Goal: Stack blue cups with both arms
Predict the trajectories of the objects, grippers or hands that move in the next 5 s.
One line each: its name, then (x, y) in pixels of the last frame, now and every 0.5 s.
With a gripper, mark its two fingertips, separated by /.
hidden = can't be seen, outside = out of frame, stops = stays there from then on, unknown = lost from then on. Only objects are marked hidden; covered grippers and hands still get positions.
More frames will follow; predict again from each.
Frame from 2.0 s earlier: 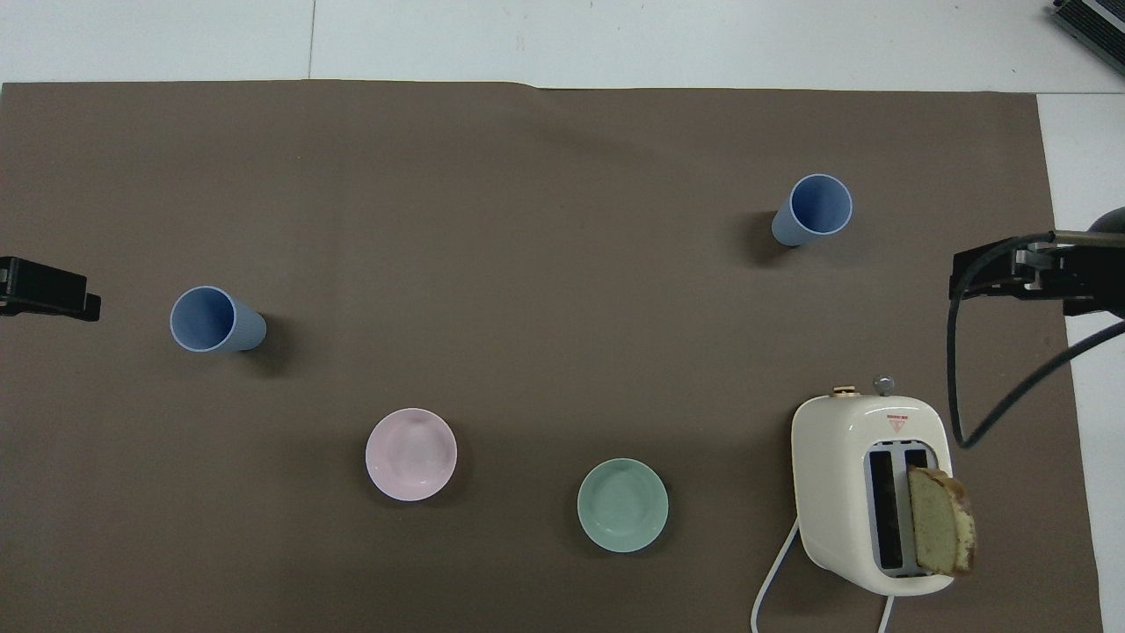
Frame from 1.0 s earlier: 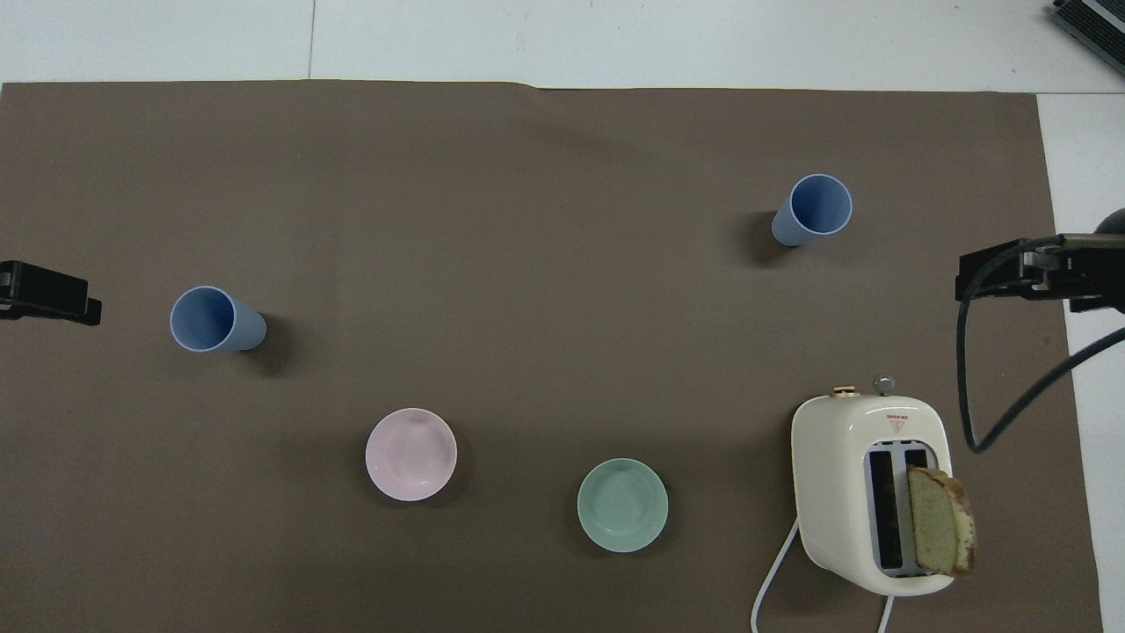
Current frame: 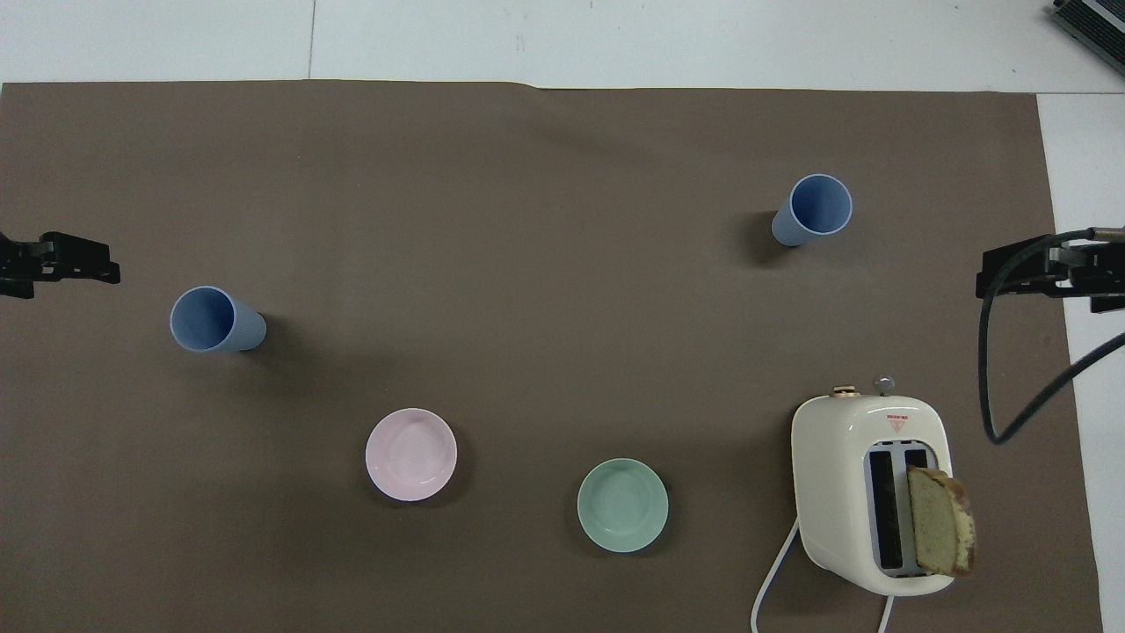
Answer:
blue cup: (216, 320) (216, 320) (216, 320) (221, 322) (207, 295) (354, 250) (491, 280) (513, 286) (527, 292) stops
robot's left gripper: (124, 276)/(46, 292) (180, 313)/(111, 327) (215, 329)/(152, 344) (191, 333)/(186, 335) (166, 273)/(162, 274) (340, 260)/(336, 261) (468, 292)/(465, 293) (488, 298)/(485, 299) (500, 300)/(490, 303) (472, 250)/(411, 273) (294, 244)/(216, 257)
robot's right gripper: (1091, 299)/(983, 287) (1094, 299)/(986, 286) (1094, 299)/(986, 286) (1092, 300)/(985, 287) (1085, 288)/(980, 280) (1025, 225)/(931, 220) (945, 177)/(868, 172) (893, 178)/(826, 174) (860, 212)/(811, 209) (839, 208)/(836, 208) (825, 202)/(822, 203)

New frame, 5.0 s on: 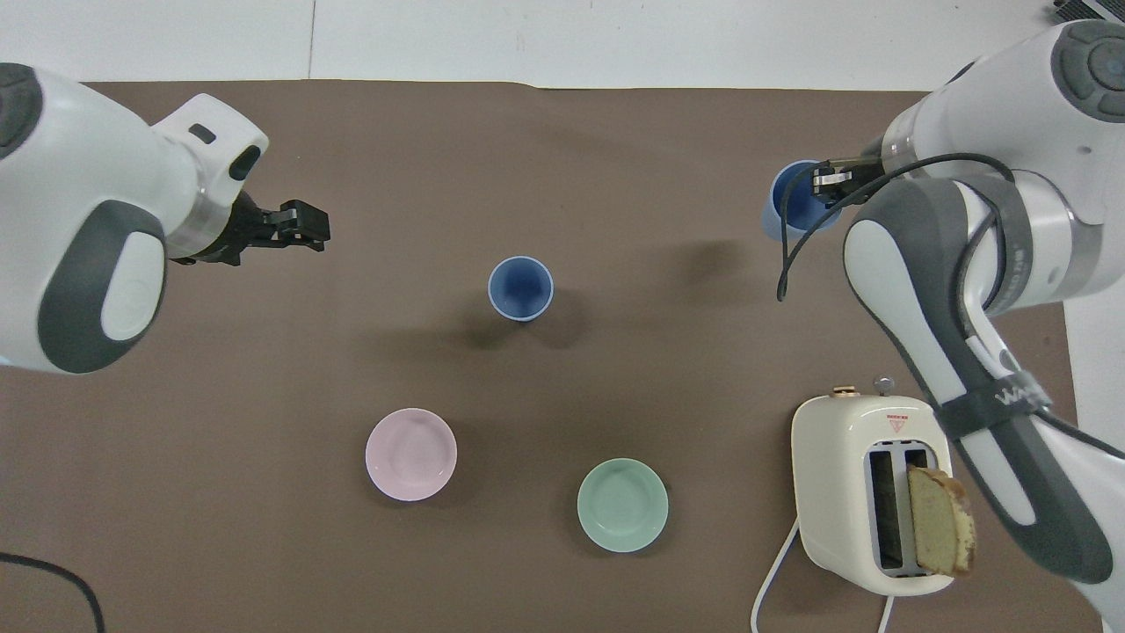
blue cup: (800, 200) (644, 246) (562, 281) (524, 293) (519, 276) (519, 275) (519, 276) stops
robot's left gripper: (296, 244)/(218, 257) (181, 289)/(94, 288) (151, 314)/(56, 310) (159, 315)/(65, 310) (151, 324)/(55, 319) (142, 332)/(45, 328) (125, 335)/(25, 332) stops
robot's right gripper: (827, 202)/(823, 202) (665, 251)/(661, 251) (592, 287)/(588, 287) (555, 291)/(551, 291) (554, 268)/(550, 268) (551, 273)/(548, 273) (551, 273)/(548, 273) (584, 268)/(532, 267) (611, 244)/(541, 241) (663, 235)/(583, 227) (794, 240)/(702, 224)

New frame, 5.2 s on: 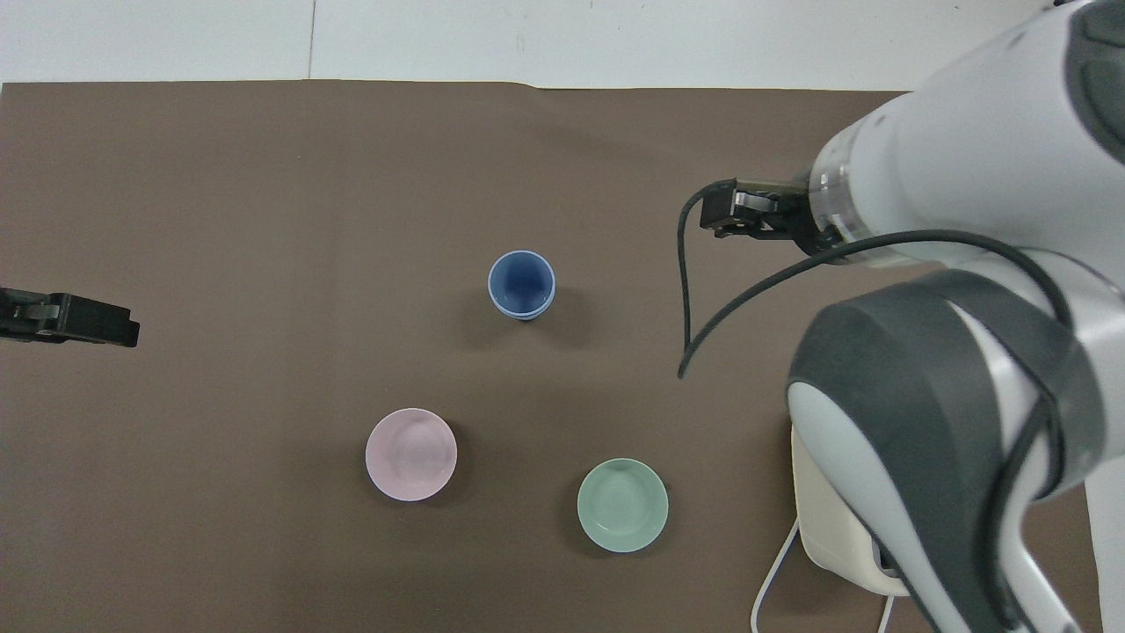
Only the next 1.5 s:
robot's right gripper: (875, 254)/(776, 237) (979, 267)/(875, 255) (1034, 293)/(929, 284) (1026, 314)/(922, 307)

